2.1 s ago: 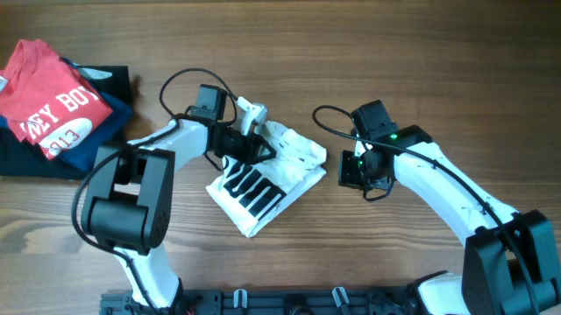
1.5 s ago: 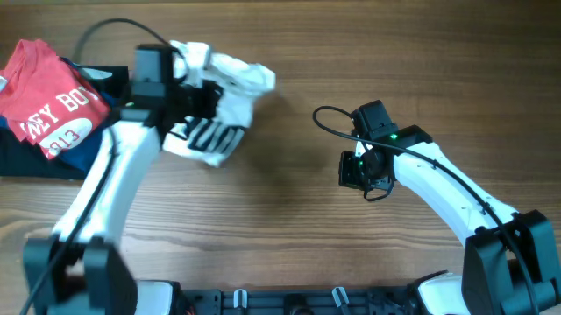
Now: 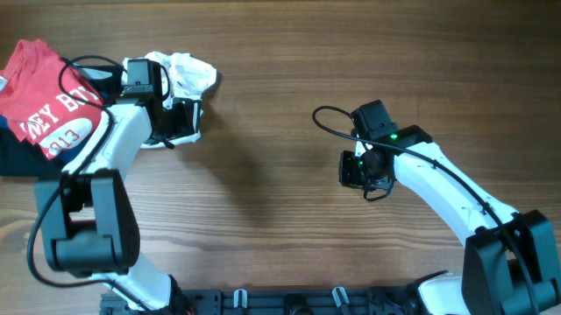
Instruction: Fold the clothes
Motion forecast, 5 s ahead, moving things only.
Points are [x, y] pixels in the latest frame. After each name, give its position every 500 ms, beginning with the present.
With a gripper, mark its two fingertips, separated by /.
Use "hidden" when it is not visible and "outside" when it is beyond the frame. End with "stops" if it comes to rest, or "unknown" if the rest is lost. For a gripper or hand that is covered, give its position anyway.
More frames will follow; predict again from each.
white t-shirt with black lettering: [172, 98] [189, 116] [226, 149] [250, 164] [248, 164] stops
robot's left gripper: [163, 129]/[186, 124] [163, 128]/[165, 127] [219, 173]/[221, 173] [237, 183]/[260, 182] [222, 138]/[253, 136] [224, 141]/[256, 143] [240, 135]/[243, 135] [202, 120]/[209, 116] [213, 117]/[237, 107] [224, 120]/[240, 114] [226, 123]/[226, 123]
robot's right gripper: [344, 180]/[349, 181] [344, 181]/[349, 182] [348, 185]/[354, 186] [360, 180]/[366, 181] [360, 180]/[366, 181] [360, 180]/[366, 181] [361, 181]/[366, 182] [337, 147]/[346, 147] [299, 154]/[318, 142] [288, 161]/[304, 148] [298, 135]/[299, 135]

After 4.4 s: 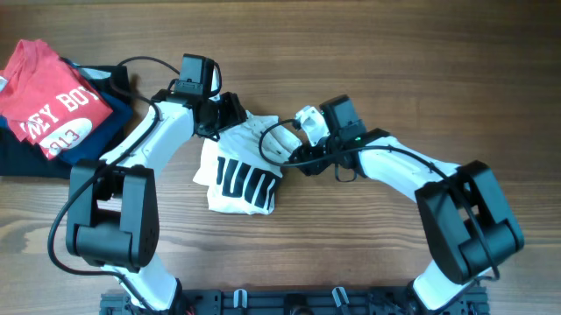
white t-shirt with black lettering: [245, 162] [245, 162] [246, 158] [240, 156] [237, 154] [237, 155] [230, 145] [224, 134] [139, 105] [57, 87] [54, 97]
robot's left gripper: [222, 120]/[242, 112] [231, 119]/[231, 119] [213, 121]/[213, 121] [189, 122]/[189, 121] [169, 122]/[198, 103] [172, 131]/[205, 116] [201, 131]/[226, 122] [230, 128]/[231, 128] [114, 44]/[115, 44] outside outside
robot's right gripper: [291, 160]/[308, 146] [297, 150]/[297, 150] [296, 111]/[296, 111] [286, 116]/[286, 116] [278, 116]/[301, 103] [298, 146]/[321, 136] [310, 149]/[335, 142] [317, 150]/[342, 146] [341, 128]/[372, 125] [343, 134]/[375, 130] [330, 138]/[376, 132]

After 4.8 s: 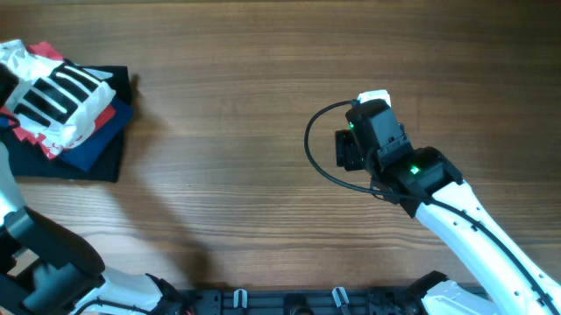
robot's left gripper: outside outside [128, 85]/[176, 74] [132, 140]/[191, 139] [132, 198]/[189, 199] [134, 210]/[190, 209] [134, 210]/[190, 209] [134, 210]/[190, 209] [134, 210]/[190, 209] [132, 199]/[182, 193] [138, 166]/[186, 165]
robot's right gripper: [341, 138]/[379, 133] [323, 138]/[368, 131] [370, 108]/[412, 115] [405, 147]/[453, 150] [403, 175]/[451, 178] [404, 168]/[456, 162] [390, 164]/[442, 149] [378, 171]/[424, 158] stops

